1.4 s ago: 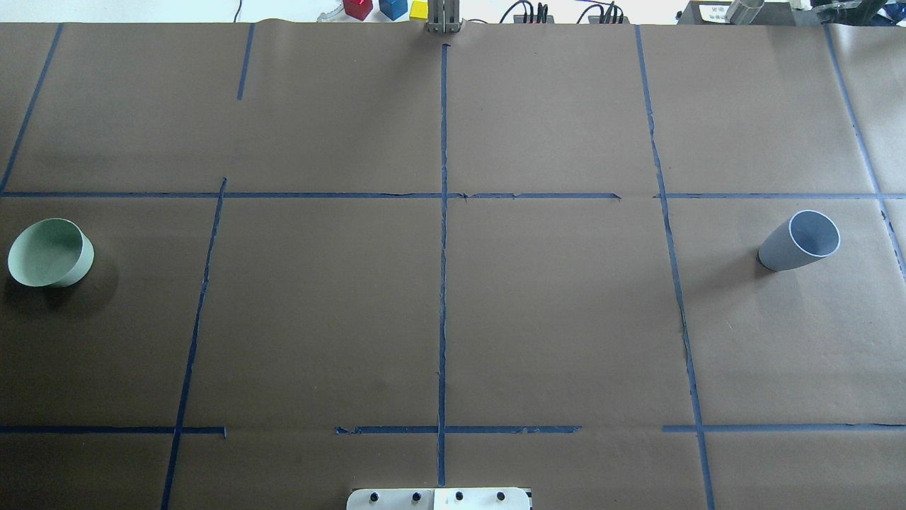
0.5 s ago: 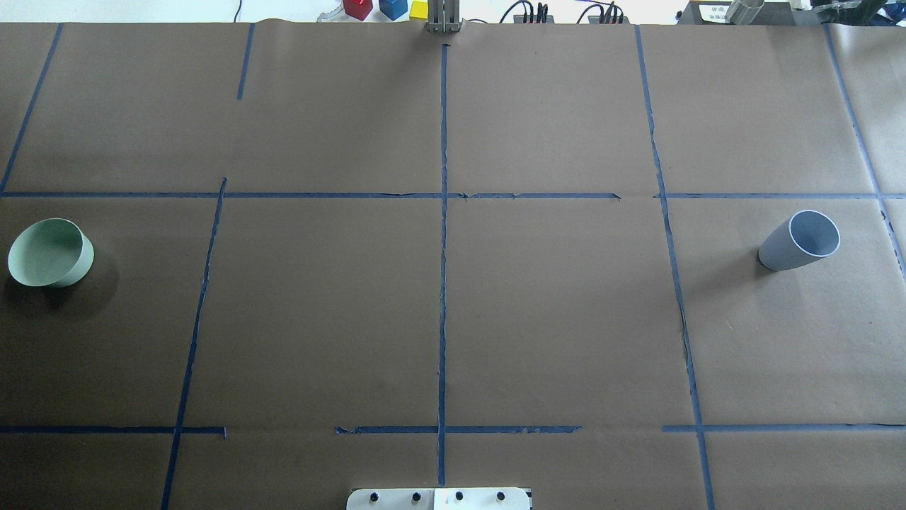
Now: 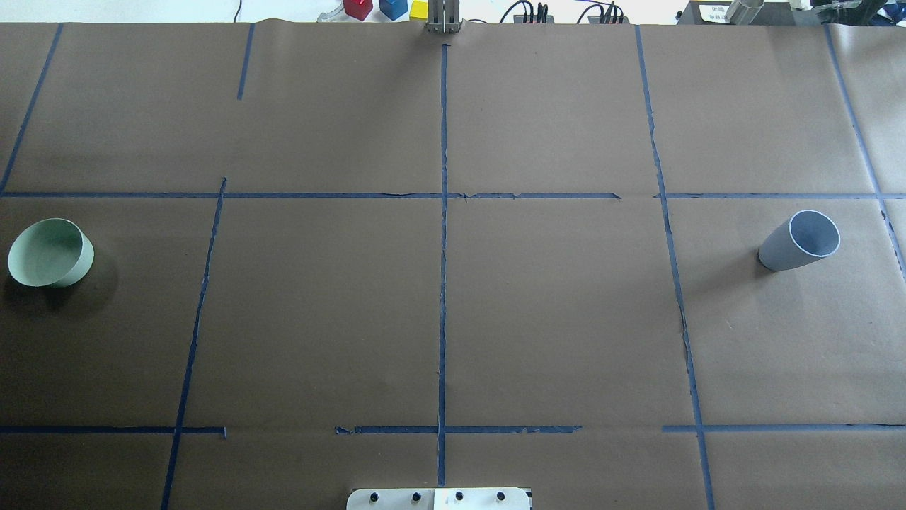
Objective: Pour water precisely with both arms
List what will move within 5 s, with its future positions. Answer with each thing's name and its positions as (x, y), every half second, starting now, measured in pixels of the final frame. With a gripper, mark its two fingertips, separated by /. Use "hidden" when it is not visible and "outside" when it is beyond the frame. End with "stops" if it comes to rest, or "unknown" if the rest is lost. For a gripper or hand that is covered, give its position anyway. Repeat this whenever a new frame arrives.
light green bowl: (51, 254) (51, 254) (51, 254) (51, 254) (51, 254) (51, 254) (51, 254) (51, 254) (50, 255) (84, 240) (147, 214)
robot's left gripper: outside outside outside outside outside outside outside/(27, 243) outside/(37, 256) (10, 262)/(28, 261) (33, 250)/(34, 250) (102, 218)/(103, 218)

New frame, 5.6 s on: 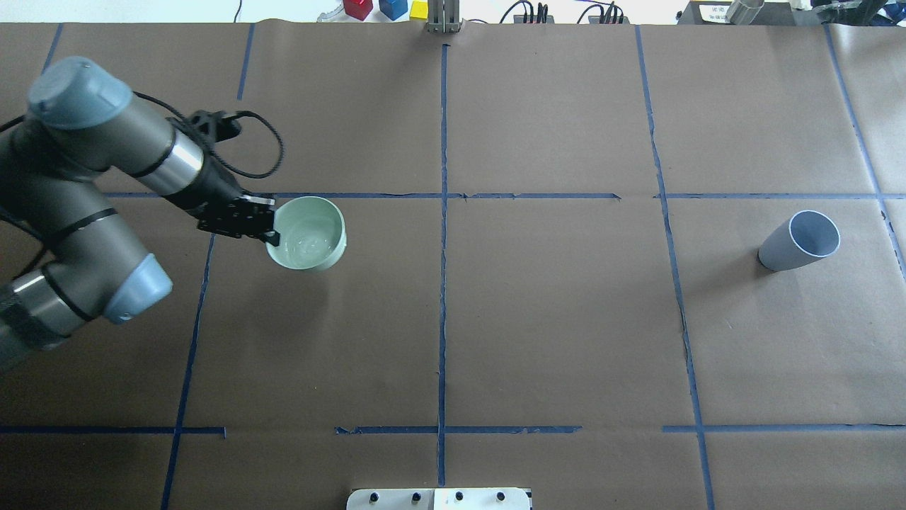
light green bowl: (307, 234) (394, 243) (433, 245) (446, 249) stops
robot's left gripper: (272, 239)/(274, 239) (361, 250)/(362, 250) (403, 249)/(405, 249) (415, 257)/(418, 256) (400, 255)/(438, 250) (373, 227)/(426, 215) (302, 209)/(355, 194) (232, 203)/(286, 190) (185, 211)/(240, 201) (140, 223)/(196, 219) (123, 227)/(180, 225)
robot's right gripper: outside outside outside outside outside (891, 221)/outside (852, 233)/outside (823, 257)/(881, 253) (795, 267)/(855, 265) (784, 282)/(842, 279) (766, 277)/(821, 273)

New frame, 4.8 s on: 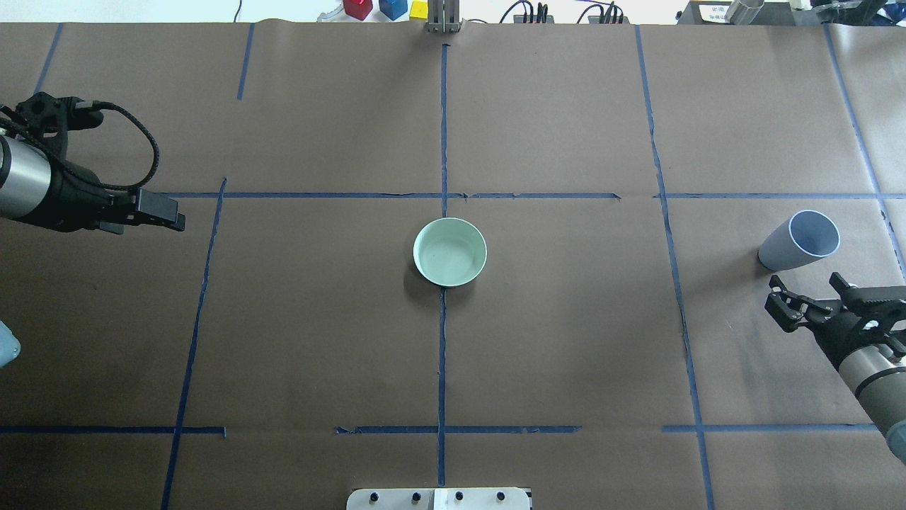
blue-grey cup: (800, 241) (800, 241) (800, 241) (800, 239) (800, 237) (801, 235) (799, 232) (792, 224) (778, 210) (742, 191) (679, 183)
robot's left gripper: (126, 226)/(183, 223) (122, 227)/(179, 225) (122, 226)/(179, 224) (122, 226)/(179, 223) (122, 226)/(179, 223) (121, 225)/(178, 222) (117, 222)/(174, 219) (111, 225)/(169, 221) (107, 227)/(164, 224) (85, 235)/(143, 236) (59, 236)/(118, 242)
robot's right gripper: (771, 279)/(827, 276) (762, 276)/(817, 271) (758, 267)/(812, 262) (759, 253)/(814, 251) (756, 244)/(810, 242) (759, 238)/(813, 237) (763, 234)/(817, 233) (757, 225)/(802, 224) (742, 211)/(788, 207) (703, 193)/(751, 186) (646, 185)/(695, 175)

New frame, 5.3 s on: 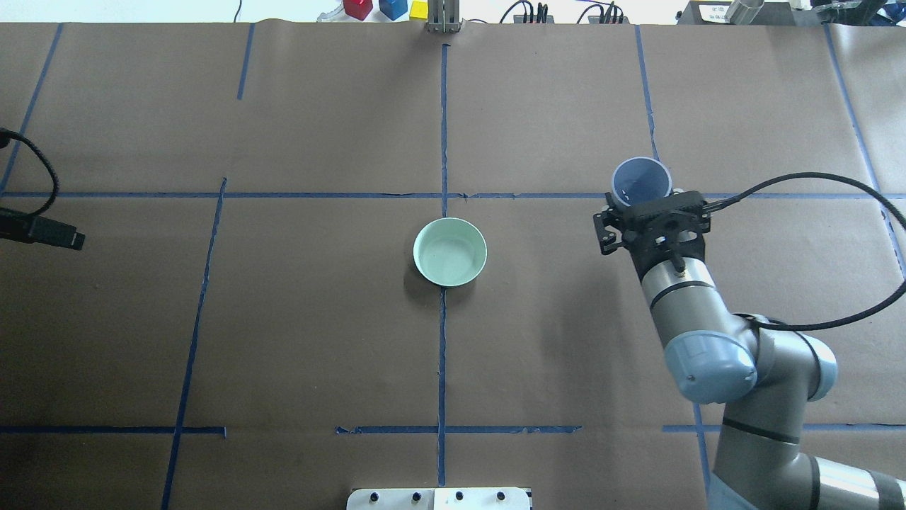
blue-grey cup: (638, 187) (563, 208) (535, 214) (513, 218) (508, 215) (505, 211) (507, 211) (509, 212) (506, 212) (501, 211) (521, 208)
robot's left gripper: (21, 232)/(80, 242) outside/(26, 242) outside/(14, 244) stops
robot's right gripper: (606, 196)/(655, 184) (539, 220)/(586, 204) (517, 236)/(558, 215) (497, 232)/(531, 207) (491, 227)/(517, 197) (486, 220)/(506, 189) (491, 221)/(509, 189) (495, 223)/(511, 191) (489, 224)/(510, 194) (480, 222)/(512, 198) (512, 216)/(555, 198)

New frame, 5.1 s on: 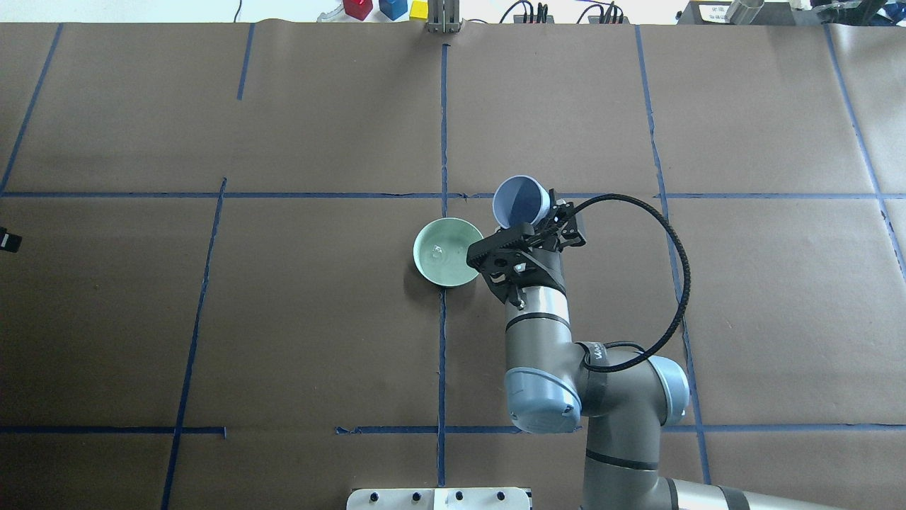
blue-grey cup: (527, 207) (617, 218) (661, 218) (742, 224) (794, 235) (810, 241) (810, 242) (803, 245) stops
robot's right gripper: (523, 218)/(567, 202) (583, 225)/(632, 214) (642, 223)/(691, 217) (700, 222)/(747, 220) (753, 232)/(798, 231) (769, 238)/(813, 237) (769, 239)/(814, 237) (763, 240)/(816, 237) (774, 244)/(827, 241) (782, 252)/(835, 247) (804, 272)/(857, 266)

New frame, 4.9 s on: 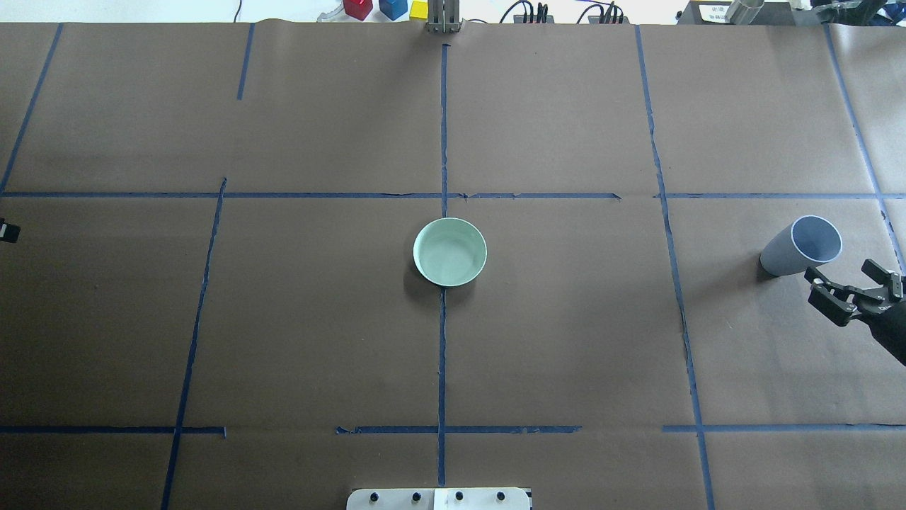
light green bowl: (450, 252) (450, 252) (450, 252) (450, 252) (450, 252) (450, 252) (450, 252) (450, 252) (451, 254) (443, 247) (430, 235)
robot's left gripper: outside/(14, 234) outside/(12, 237) outside/(22, 229) (78, 224)/(138, 221) (235, 245)/(291, 239) (324, 246)/(376, 238) (371, 255)/(416, 248) (393, 267)/(429, 261) (410, 266)/(424, 264) (412, 254)/(413, 253) (353, 237)/(354, 236)
robot's right gripper: (801, 268)/(854, 262) (823, 285)/(874, 277) (864, 268)/outside (893, 243)/outside outside outside outside outside outside stops

